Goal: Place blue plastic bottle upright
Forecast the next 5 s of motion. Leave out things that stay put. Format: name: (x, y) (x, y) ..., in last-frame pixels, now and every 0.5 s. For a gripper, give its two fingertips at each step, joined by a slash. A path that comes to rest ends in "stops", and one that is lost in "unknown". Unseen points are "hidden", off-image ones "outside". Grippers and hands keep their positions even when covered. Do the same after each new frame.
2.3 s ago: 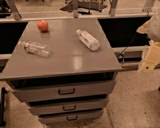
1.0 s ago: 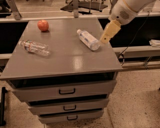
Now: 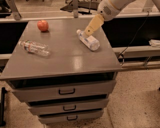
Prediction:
blue-labelled plastic bottle: (88, 40) (88, 40) (88, 40) (88, 40) (88, 40) (88, 40) (86, 41) (85, 35) (82, 25) (79, 14) (76, 9)
robot gripper with yellow fingers: (84, 37)/(98, 22) (76, 37)/(96, 24) (72, 36)/(96, 25) (71, 36)/(95, 29) (70, 38)/(93, 31) (71, 41)/(92, 34) (76, 42)/(86, 36) (75, 36)/(84, 30) (72, 24)/(79, 17) (68, 10)/(73, 4) (66, 1)/(70, 0)

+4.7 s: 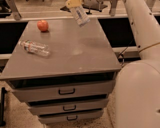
blue-labelled plastic bottle: (78, 12) (75, 9) (75, 10) (72, 9) (72, 9) (74, 17) (76, 23) (76, 26) (76, 30) (76, 31) (77, 33)
robot gripper with yellow fingers: (66, 5)/(71, 0) (66, 1)/(70, 0) (66, 2)/(70, 0) (63, 0)/(68, 0) (63, 0)/(68, 0) (66, 12)/(71, 7) (70, 22)/(75, 14) (71, 26)/(75, 18) (72, 30)/(76, 22) (72, 31)/(77, 23) (74, 36)/(78, 22)

